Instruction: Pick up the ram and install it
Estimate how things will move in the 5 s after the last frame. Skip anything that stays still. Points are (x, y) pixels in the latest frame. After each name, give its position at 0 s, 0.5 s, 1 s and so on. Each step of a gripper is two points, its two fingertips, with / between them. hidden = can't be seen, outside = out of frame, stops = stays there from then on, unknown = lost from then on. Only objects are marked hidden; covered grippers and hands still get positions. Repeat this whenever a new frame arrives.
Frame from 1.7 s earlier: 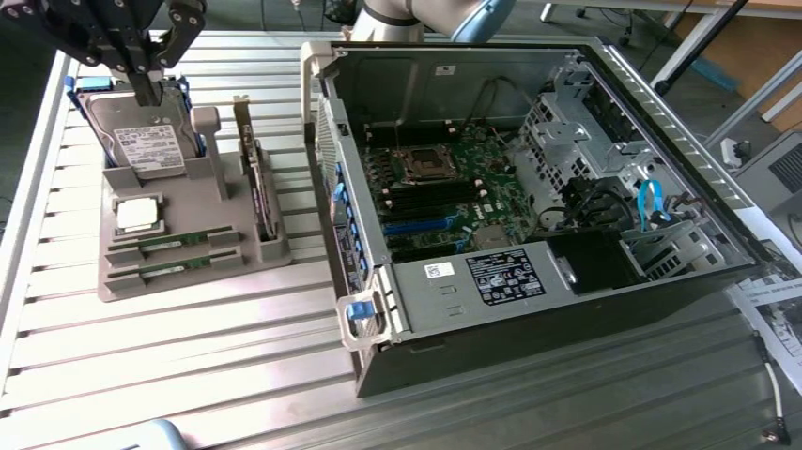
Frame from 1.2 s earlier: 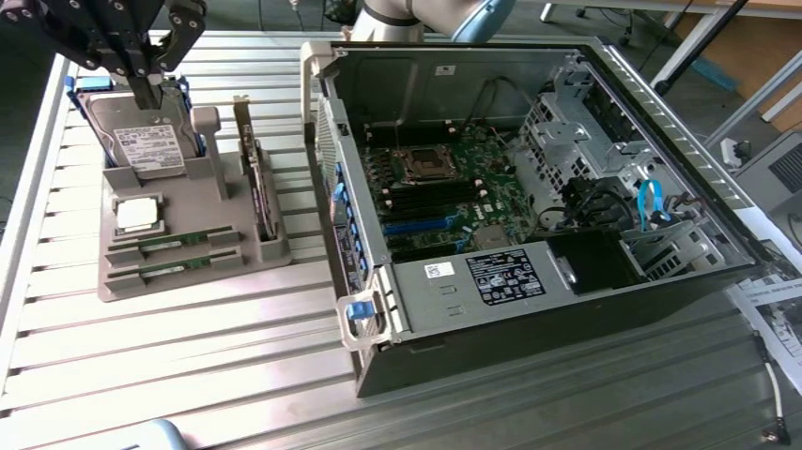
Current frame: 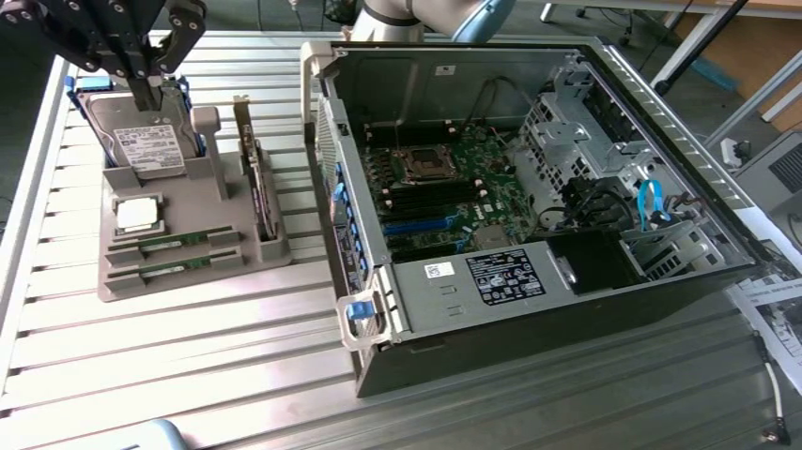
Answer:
black robot gripper: (143, 110)/(155, 109) (142, 112)/(155, 110) (142, 114)/(154, 112) (142, 116)/(154, 115) (142, 119)/(154, 118) (141, 123)/(154, 121) (141, 126)/(154, 125) (141, 130)/(154, 128) (140, 133)/(154, 132) (140, 137)/(154, 135) (140, 140)/(153, 139)

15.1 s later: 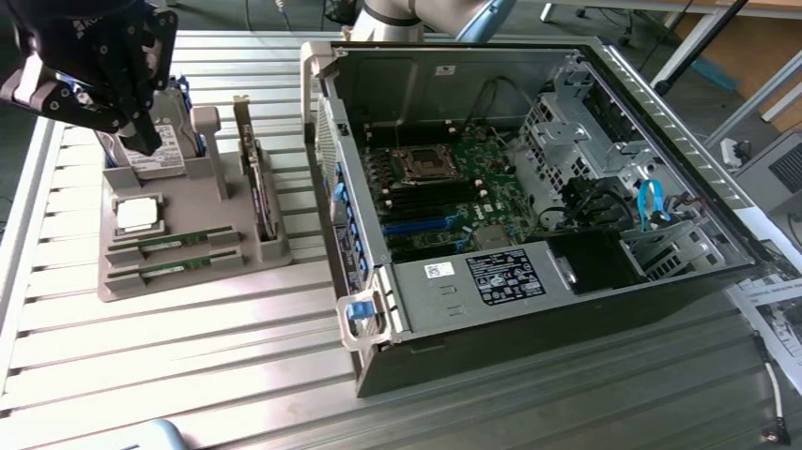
black robot gripper: (149, 154)/(157, 146) (150, 155)/(158, 147) (153, 157)/(159, 149) (157, 161)/(160, 153) (159, 165)/(162, 156) (162, 168)/(164, 160) (165, 172)/(166, 163) (168, 176)/(169, 168) (172, 181)/(172, 172) (173, 187)/(173, 178) (175, 193)/(175, 184)

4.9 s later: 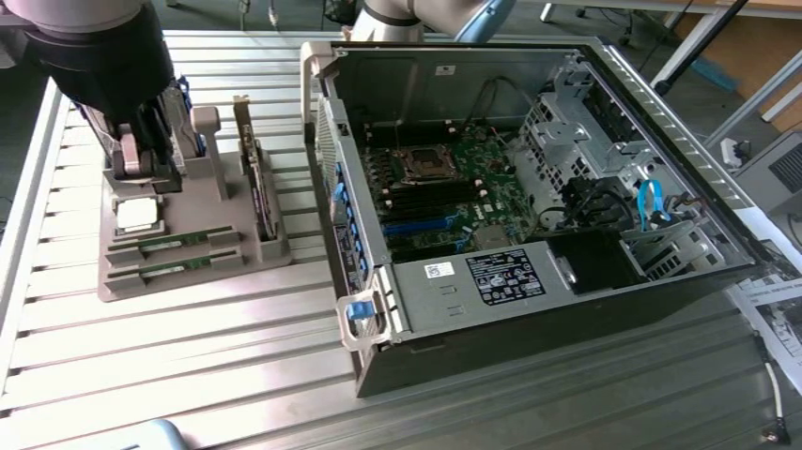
black robot gripper: (174, 191)/(174, 183) (176, 198)/(176, 190) (178, 204)/(178, 196) (179, 211)/(179, 202) (179, 219)/(179, 210) (177, 226)/(177, 217) (175, 235)/(175, 226) (178, 247)/(178, 238) (180, 255)/(180, 247) (182, 259)/(182, 250) (185, 263)/(185, 254)

